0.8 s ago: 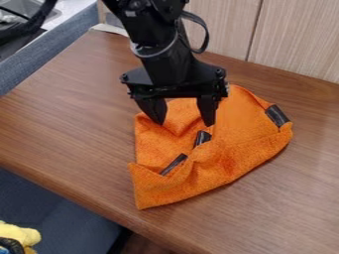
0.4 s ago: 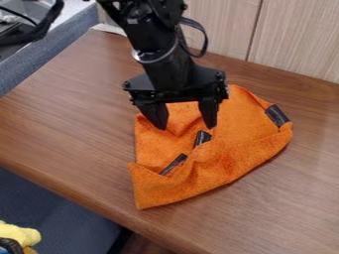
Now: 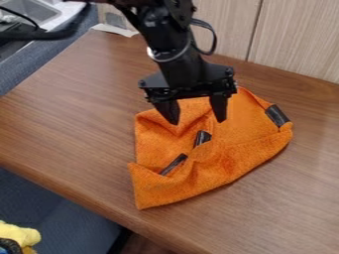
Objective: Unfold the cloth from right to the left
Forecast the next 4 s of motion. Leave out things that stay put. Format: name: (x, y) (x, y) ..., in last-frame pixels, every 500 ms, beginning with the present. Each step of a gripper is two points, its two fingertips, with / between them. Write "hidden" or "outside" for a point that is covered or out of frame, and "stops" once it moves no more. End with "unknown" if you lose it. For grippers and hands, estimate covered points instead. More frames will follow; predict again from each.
orange cloth: (204, 144) (204, 144) (204, 144) (203, 144) (201, 143) (198, 147) (187, 162) (174, 167) (169, 169)
black robot gripper: (175, 125)/(221, 122) (179, 134)/(223, 133) (188, 143)/(217, 142) (186, 137)/(201, 135) (174, 121)/(184, 119) (150, 110)/(156, 108) (85, 129)/(91, 127) (47, 156)/(69, 151) (29, 165)/(73, 157)

